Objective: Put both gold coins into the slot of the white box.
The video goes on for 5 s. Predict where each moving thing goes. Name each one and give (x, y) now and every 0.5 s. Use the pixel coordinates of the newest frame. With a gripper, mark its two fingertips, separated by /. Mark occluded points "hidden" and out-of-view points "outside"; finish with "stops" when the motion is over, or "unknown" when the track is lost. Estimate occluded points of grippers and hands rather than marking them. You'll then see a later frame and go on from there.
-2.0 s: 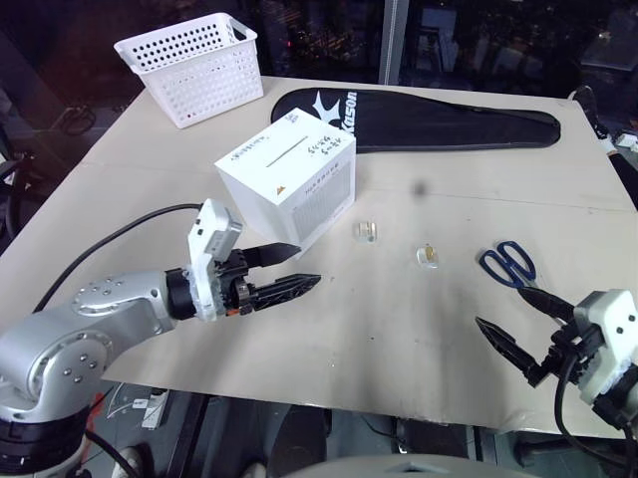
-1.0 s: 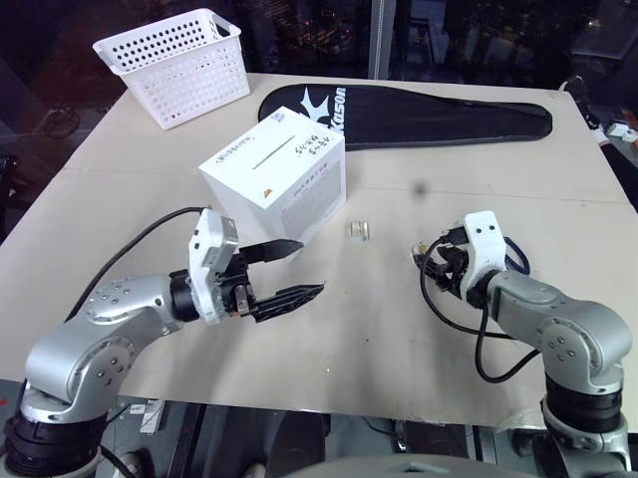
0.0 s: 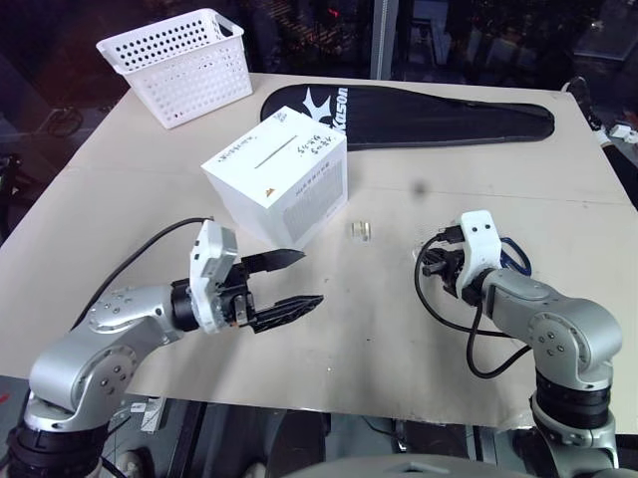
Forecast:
gold coin: hidden hidden (385, 265) (376, 278) (361, 276) (359, 268) (367, 266) (368, 281) stops
left gripper: (306, 255)/(324, 297) (322, 256)/(334, 288) (340, 261)/(345, 281) (351, 262)/(353, 276) (356, 267)/(357, 282) (360, 263)/(365, 279) (365, 262)/(370, 277) (364, 265)/(366, 278) (362, 272)/(363, 286) (358, 285)/(361, 291) (359, 281)/(362, 287)
right gripper: (427, 251)/(422, 254) (412, 255)/(408, 259) (396, 260)/(392, 266) (380, 276)/(376, 283) (365, 272)/(362, 280) (364, 264)/(360, 272) (372, 262)/(368, 270) (371, 278)/(367, 285) (370, 279)/(366, 287) (367, 282)/(363, 289) (369, 275)/(364, 291)

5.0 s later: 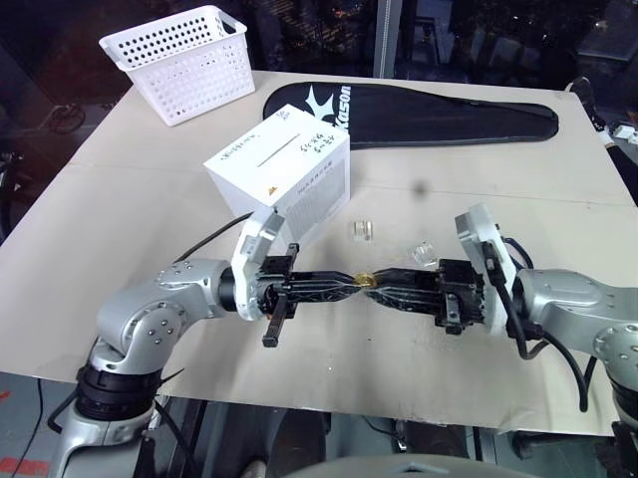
gold coin: (364, 281) (357, 276) (308, 180) (275, 121) (273, 136) (271, 145) hidden hidden hidden hidden hidden
left gripper: (359, 281)/(362, 287) (349, 275)/(351, 281) (300, 181)/(301, 184) (272, 116)/(272, 121) (272, 131)/(272, 135) (270, 140)/(270, 144) (280, 148)/(277, 152) (270, 185)/(281, 202) (263, 219)/(278, 242) (268, 233)/(281, 258) (267, 238)/(282, 262)
right gripper: (369, 275)/(364, 291) (377, 255)/(361, 306) (426, 197)/(399, 240) (421, 166)/(391, 221) (434, 154)/(401, 211) (437, 153)/(403, 210) (437, 156)/(403, 212) (383, 214)/(357, 234) (373, 217)/(353, 228) (370, 218)/(354, 227) (364, 221)/(358, 226)

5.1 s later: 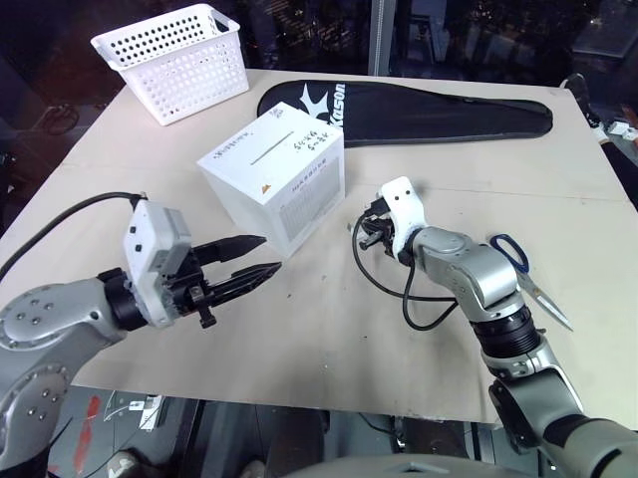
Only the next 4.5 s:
gold coin: hidden hidden (355, 216) (345, 221) (339, 220) (337, 214) (304, 181) (248, 127) hidden hidden
left gripper: (266, 239)/(282, 263) (288, 225)/(299, 243) (325, 206)/(326, 212) (334, 212)/(336, 219) (334, 216)/(337, 223) (331, 210)/(334, 216) (299, 177)/(301, 182) (252, 128)/(251, 131) (279, 139)/(276, 143) (315, 202)/(324, 221)
right gripper: (363, 222)/(359, 226) (363, 217)/(359, 222) (359, 213)/(355, 220) (350, 216)/(345, 224) (344, 216)/(340, 224) (345, 211)/(338, 232) (374, 193)/(359, 239) (433, 162)/(409, 221) (434, 166)/(408, 224) (478, 209)/(444, 253)

